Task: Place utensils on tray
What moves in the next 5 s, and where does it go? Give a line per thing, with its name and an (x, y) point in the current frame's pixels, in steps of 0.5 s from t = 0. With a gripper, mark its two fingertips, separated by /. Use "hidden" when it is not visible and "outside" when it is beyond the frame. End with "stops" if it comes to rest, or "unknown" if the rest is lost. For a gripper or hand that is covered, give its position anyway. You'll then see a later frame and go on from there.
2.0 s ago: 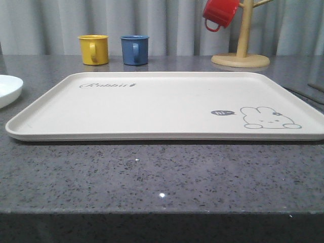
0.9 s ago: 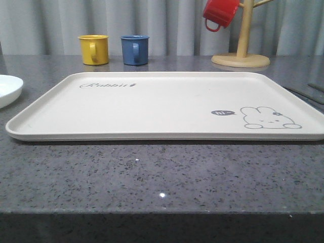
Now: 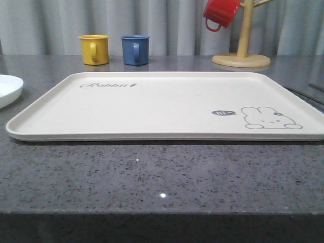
white round plate: (9, 90) (9, 90) (9, 90) (9, 90) (9, 81) (11, 65) (12, 50) (65, 29) (121, 60) (120, 84) (119, 98)
left gripper: outside outside outside outside outside outside (3, 55)/(0, 46) (85, 33)/(72, 22) (155, 69)/(137, 57) (156, 96)/(138, 87) (170, 100)/(149, 92)

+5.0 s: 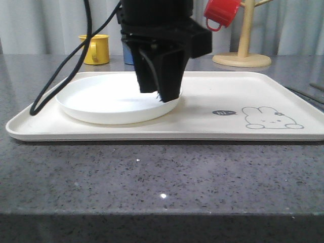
metal fork: (307, 97) (307, 97) (307, 97) (307, 97) (307, 97) (307, 97) (307, 97) (307, 97) (307, 97) (307, 97) (308, 82)
right gripper: outside outside outside outside outside outside outside outside (323, 81)/(323, 81) (317, 100)/(323, 101) (318, 92)/(323, 93)

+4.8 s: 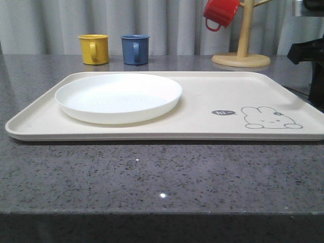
metal fork: (307, 97) (309, 60) (272, 47) (237, 84) (227, 99) (225, 102) stops
right gripper: (315, 105)/(323, 106) (323, 71)/(323, 72) (262, 50)/(268, 50) (226, 83)/(233, 83) (218, 97)/(225, 97) (217, 91)/(234, 91) (247, 72)/(271, 71) (294, 48)/(319, 46) outside outside outside

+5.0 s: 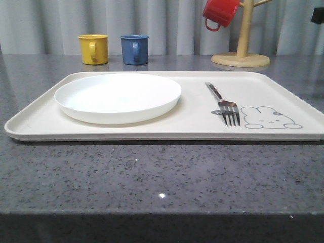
pair of metal chopsticks: hidden (300, 82) (265, 107) (263, 107) stops
metal spoon: hidden hidden hidden hidden hidden hidden hidden hidden hidden (312, 40) (287, 85)
right gripper: outside (283, 74)/(294, 74) (253, 102)/(263, 102) (249, 88)/(269, 89) (247, 79)/(274, 80) outside outside outside outside outside (269, 79)/(277, 79)

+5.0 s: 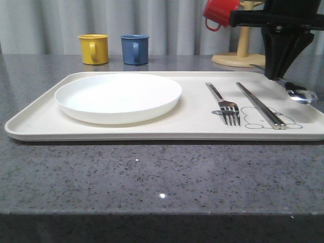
metal spoon: (287, 85) (287, 95) (290, 103) (288, 104) stops
right gripper: (269, 79)/(277, 79) (271, 89)/(278, 89) (273, 96)/(281, 96) (272, 93)/(282, 93) (271, 91)/(282, 91) outside outside outside outside outside outside

